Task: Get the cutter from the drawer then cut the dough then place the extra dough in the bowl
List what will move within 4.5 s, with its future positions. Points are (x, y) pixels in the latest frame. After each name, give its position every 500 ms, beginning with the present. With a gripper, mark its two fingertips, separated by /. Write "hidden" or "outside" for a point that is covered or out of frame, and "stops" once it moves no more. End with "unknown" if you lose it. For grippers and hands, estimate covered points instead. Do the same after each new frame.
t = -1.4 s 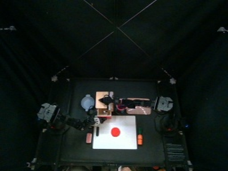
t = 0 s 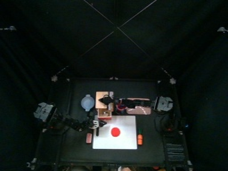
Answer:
left gripper: (107, 124)/(107, 122) (105, 127)/(105, 126) (102, 124)/(102, 119) (99, 120)/(99, 112) (97, 118)/(97, 110) (96, 116)/(95, 109) (94, 115)/(93, 107) (93, 114)/(92, 106) stops
right gripper: (99, 100)/(99, 101) (99, 100)/(99, 101) (100, 104)/(100, 105) (102, 109)/(102, 110) (104, 111)/(104, 113) (104, 112)/(104, 114) (105, 112)/(105, 115) (105, 113)/(105, 115) (106, 112)/(106, 114) (107, 112)/(107, 114)

